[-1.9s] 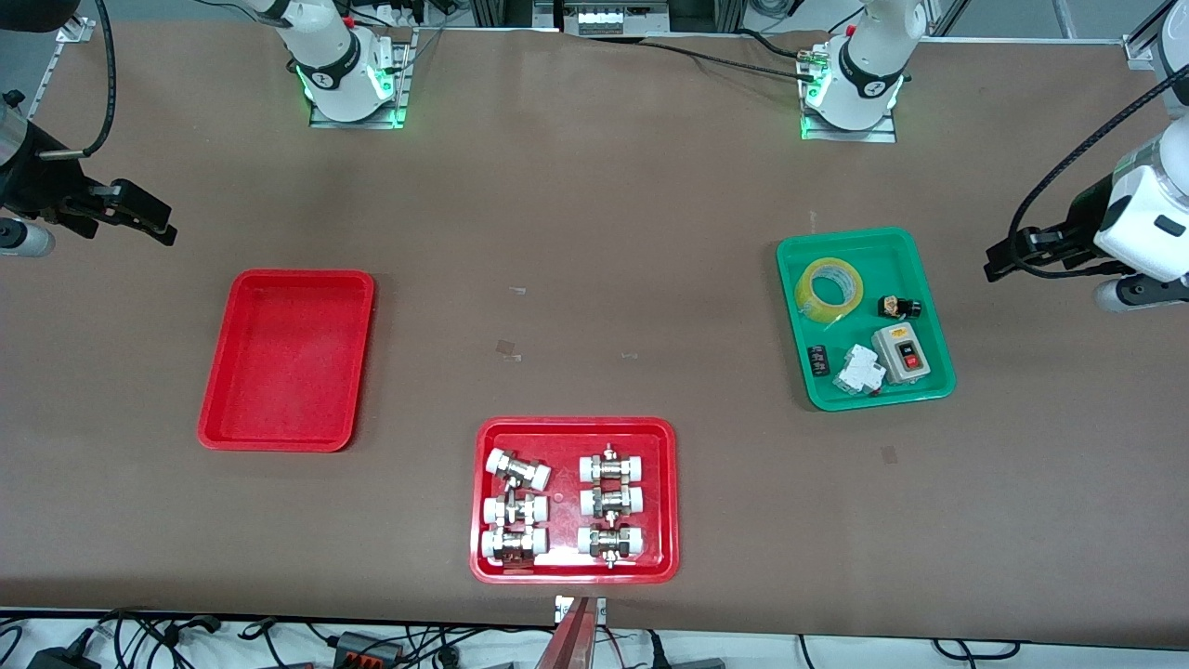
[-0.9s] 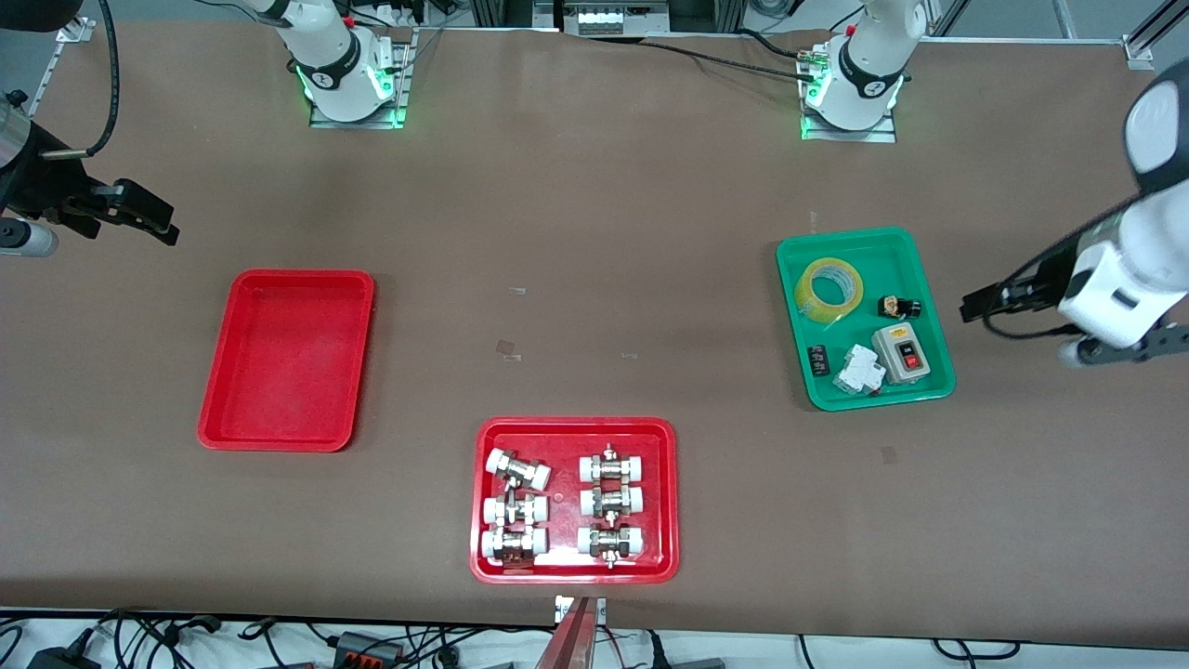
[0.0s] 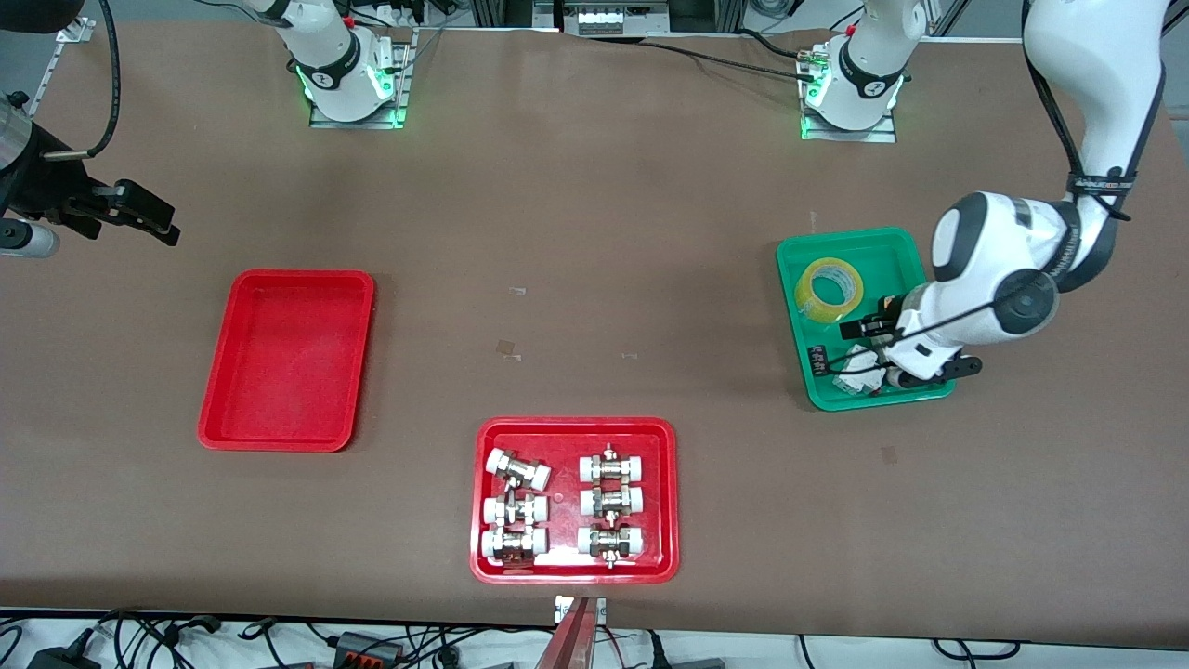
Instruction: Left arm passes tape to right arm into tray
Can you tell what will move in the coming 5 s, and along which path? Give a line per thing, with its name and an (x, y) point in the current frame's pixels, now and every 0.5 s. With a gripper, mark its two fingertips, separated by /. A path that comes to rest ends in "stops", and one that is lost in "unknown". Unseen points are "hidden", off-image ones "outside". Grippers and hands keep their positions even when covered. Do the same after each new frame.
yellow tape roll: (829, 290) (829, 290) (829, 290) (829, 290) (830, 291) (831, 294) (832, 298) (834, 302) (848, 304) (766, 314) (674, 342)
robot's left gripper: (846, 331)/(895, 320) (834, 313)/(882, 304) (838, 302)/(885, 291) (837, 302)/(880, 292) (839, 302)/(875, 293) (841, 300)/(871, 292) (844, 297)/(865, 290) (850, 294)/(860, 290) (879, 287)/(891, 282) (800, 296)/(813, 291) (696, 333)/(708, 327)

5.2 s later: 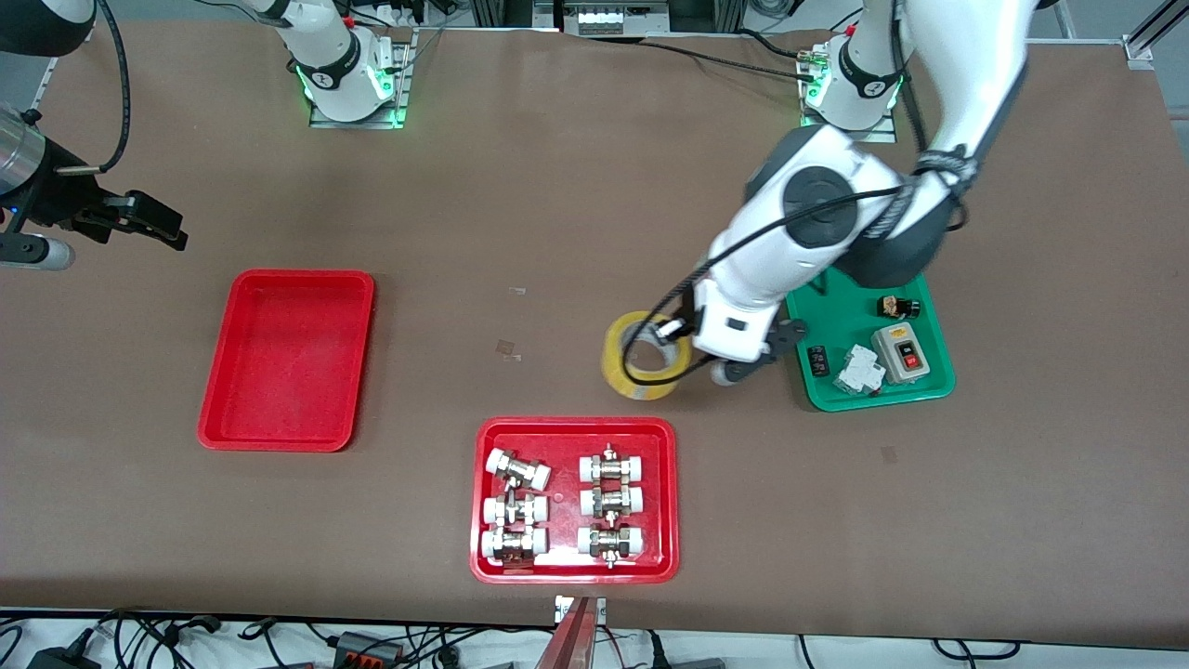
yellow tape roll: (646, 355) (592, 371) (537, 388) (529, 380) (523, 372) (518, 367) (513, 362) (510, 367) (453, 372) (363, 363) (333, 346)
robot's left gripper: (663, 337)/(675, 331) (573, 358)/(580, 349) (546, 364)/(552, 355) (561, 371)/(569, 363) (541, 353)/(548, 344) (527, 339)/(534, 330) (528, 340)/(535, 332) (539, 362)/(555, 343) (644, 392)/(681, 356) (850, 367)/(901, 354) (943, 321)/(1014, 322)
robot's right gripper: (110, 237)/(180, 243) (124, 230)/(193, 236) (216, 237)/(267, 228) (331, 297)/(358, 272) (439, 368)/(468, 344) (473, 382)/(507, 358) (484, 382)/(504, 367) (485, 384)/(506, 368) (436, 394)/(454, 380) (301, 374)/(312, 360) (280, 350)/(286, 335)

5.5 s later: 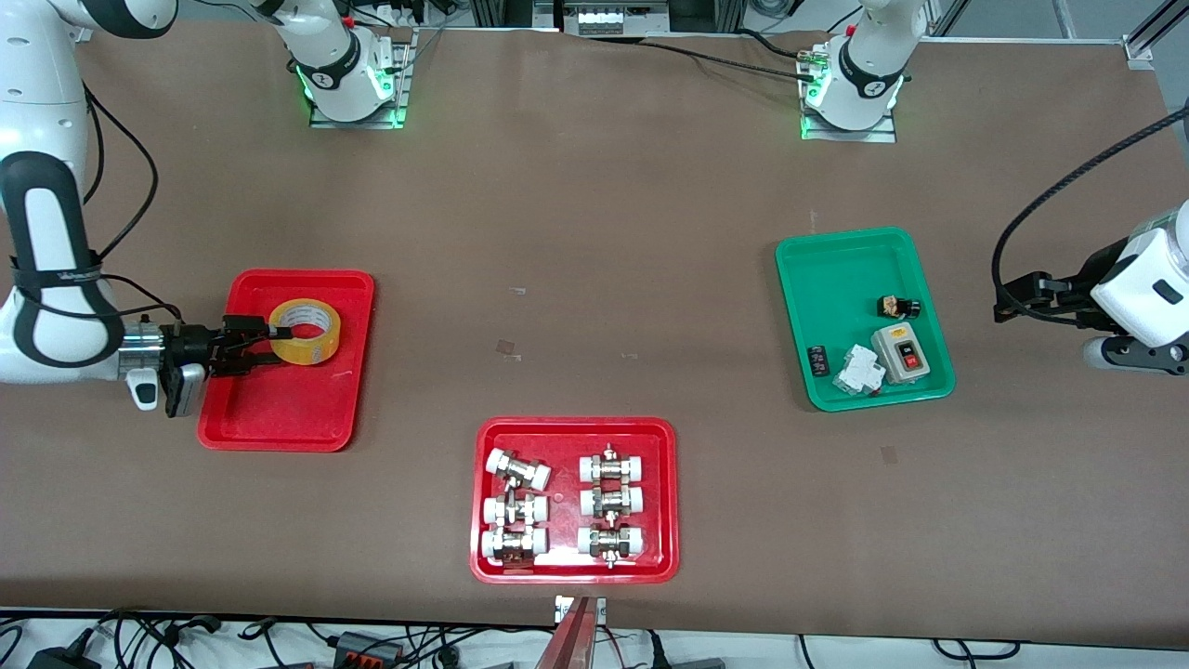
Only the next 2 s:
robot's left gripper: (996, 315)/(1072, 321) (982, 297)/(1063, 303) (991, 287)/(1068, 289) (1008, 300)/(1080, 300) (1002, 287)/(1075, 288)
robot's right gripper: (281, 354)/(291, 333) (245, 379)/(270, 344) (145, 350)/(199, 320) (133, 262)/(202, 251) (113, 241)/(184, 233)

